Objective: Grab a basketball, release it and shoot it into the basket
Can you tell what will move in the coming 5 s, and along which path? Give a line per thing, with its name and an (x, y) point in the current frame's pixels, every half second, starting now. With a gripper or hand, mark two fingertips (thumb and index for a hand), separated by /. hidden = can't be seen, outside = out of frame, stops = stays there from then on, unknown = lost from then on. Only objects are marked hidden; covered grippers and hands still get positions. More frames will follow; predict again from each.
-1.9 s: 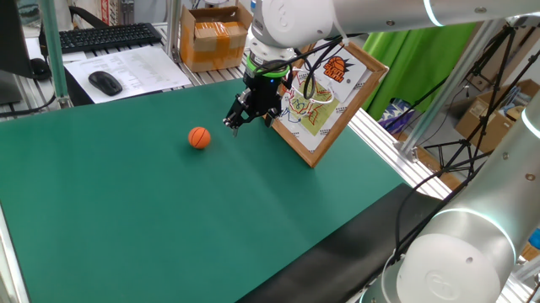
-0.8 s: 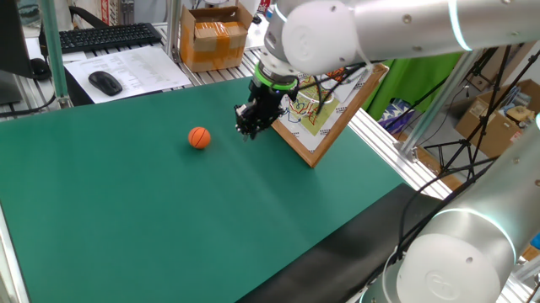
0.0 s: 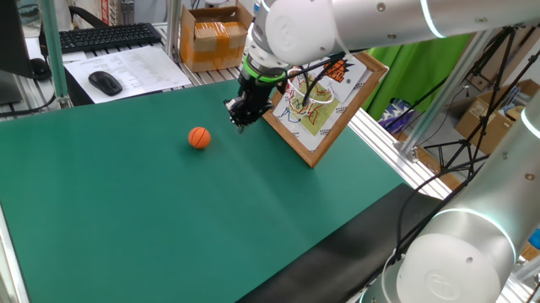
gripper: (237, 132)/(237, 132) (229, 126)/(229, 126) (224, 124)/(224, 124) (218, 123)/(218, 123) (216, 125)/(216, 125) (214, 125)/(214, 125) (215, 125)/(215, 125) (217, 126)/(217, 126) (215, 125)/(215, 125) (214, 125)/(215, 125) (199, 124)/(212, 121)

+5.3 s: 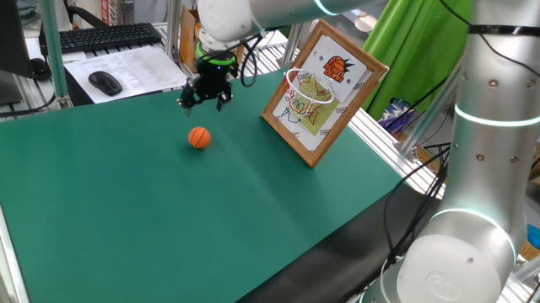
small orange basketball: (199, 138) (199, 138) (199, 138) (199, 138) (199, 138) (199, 138) (199, 138) (200, 138) (199, 136) (200, 132) (205, 121)
gripper: (191, 117)/(212, 113) (184, 118)/(217, 112) (183, 122)/(215, 117) (183, 128)/(214, 122) (183, 134)/(214, 127) (182, 139)/(213, 133) (185, 142)/(209, 137) (186, 142)/(208, 138) (188, 141)/(204, 137) (189, 136)/(205, 133) (193, 124)/(209, 121)

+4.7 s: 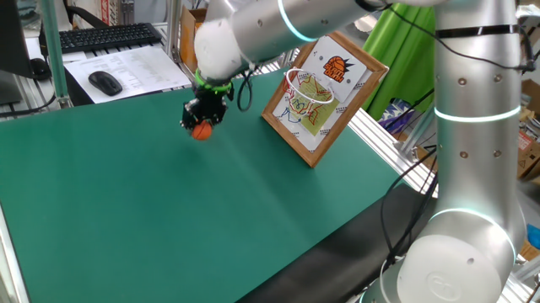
small orange basketball: (201, 130) (208, 115) (219, 100) (228, 91) (237, 82) (239, 81) (238, 81) (238, 80) (241, 76) (247, 66) (259, 56)
gripper: (190, 134)/(206, 131) (194, 122)/(211, 118) (204, 109)/(221, 106) (215, 97)/(231, 93) (226, 87)/(241, 84) (226, 86)/(242, 83) (227, 87)/(243, 83) (226, 86)/(242, 84) (225, 84)/(242, 84) (231, 73)/(248, 72) (244, 65)/(261, 63)

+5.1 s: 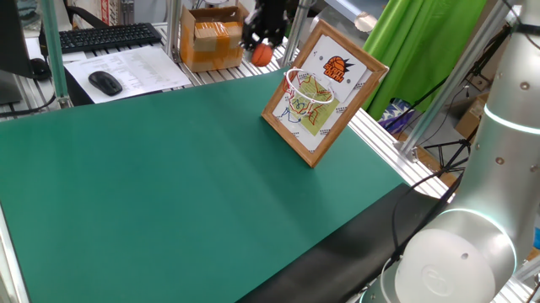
small orange basketball: (262, 55) (274, 50) (283, 46) (288, 49) (295, 52) (302, 56) (302, 57) (281, 142) (207, 256) hidden hidden
gripper: (252, 58)/(269, 56) (264, 56)/(279, 53) (272, 53)/(287, 50) (281, 56)/(294, 51) (288, 58)/(300, 52) (292, 64)/(304, 58) (292, 65)/(304, 59) (291, 65)/(305, 59) (291, 64)/(304, 59) (289, 62)/(293, 60) (270, 44)/(270, 44)

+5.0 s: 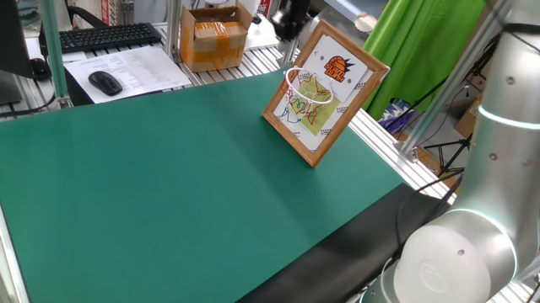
human hand: outside outside outside outside (45, 21)/(42, 31) (68, 24)/(66, 34) (69, 25)/(66, 34) (66, 25)/(64, 33) (64, 25)/(63, 32) (54, 24)/(50, 32) (46, 24)/(40, 32)
gripper: (275, 47)/(275, 47) (263, 41)/(263, 41) (262, 44)/(262, 44) stops

